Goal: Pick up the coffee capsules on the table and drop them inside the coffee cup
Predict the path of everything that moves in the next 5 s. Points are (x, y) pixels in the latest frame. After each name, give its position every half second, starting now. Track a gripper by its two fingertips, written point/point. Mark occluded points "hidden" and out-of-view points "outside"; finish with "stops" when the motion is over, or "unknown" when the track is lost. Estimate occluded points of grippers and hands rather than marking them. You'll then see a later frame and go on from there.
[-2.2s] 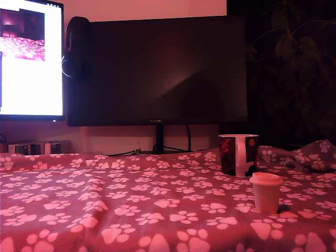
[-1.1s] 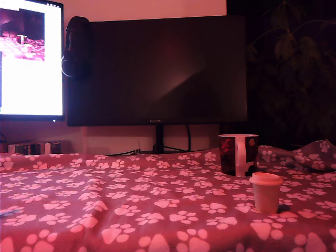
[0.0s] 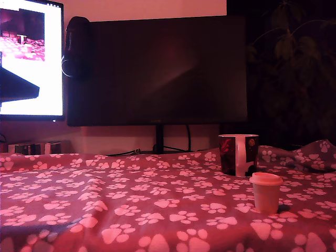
gripper: (36, 89)/(36, 89) (69, 98)/(77, 90) (89, 115)/(103, 107) (112, 146)/(128, 145) (137, 168)/(155, 173) (163, 177)/(184, 184) (195, 181)/(221, 190) (216, 184)/(244, 192) (244, 188)/(276, 197) (260, 187)/(294, 196) (269, 196)/(304, 207)

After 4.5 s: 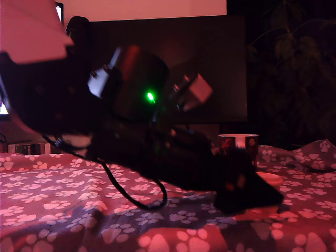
small white coffee capsule: (266, 193) (266, 193) (266, 193) (265, 190) (255, 157) (223, 117) (196, 99) (192, 81) (199, 72) (208, 73) (221, 80)
gripper: (261, 189)/(295, 199) (270, 195)/(305, 205) (275, 204)/(297, 211) (279, 200)/(293, 204) (271, 189)/(285, 192) (232, 121)/(243, 119) (192, 105)/(200, 103) (194, 99)/(203, 97) (206, 78)/(214, 75) (213, 66)/(221, 63) (226, 87)/(234, 85)

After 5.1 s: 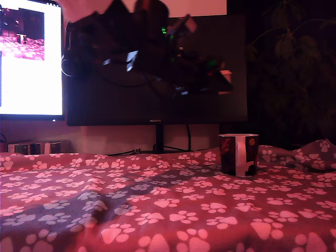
small white coffee capsule: (224, 82) (236, 107) (231, 117) hidden hidden hidden hidden hidden hidden hidden hidden
gripper: (229, 87)/(237, 84) (241, 113)/(250, 111) (236, 124)/(245, 122) (236, 124)/(244, 122) (228, 124)/(249, 121) (230, 124)/(246, 121) (235, 121)/(235, 121) (228, 82)/(228, 82) (211, 63)/(212, 63) (159, 87)/(159, 87) (115, 87)/(115, 87)

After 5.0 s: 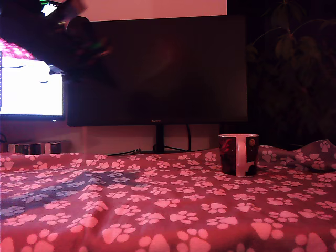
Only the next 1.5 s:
gripper: (115, 87)/(115, 87) (74, 83)/(74, 83) (48, 88)/(48, 88) (7, 95)/(7, 95)

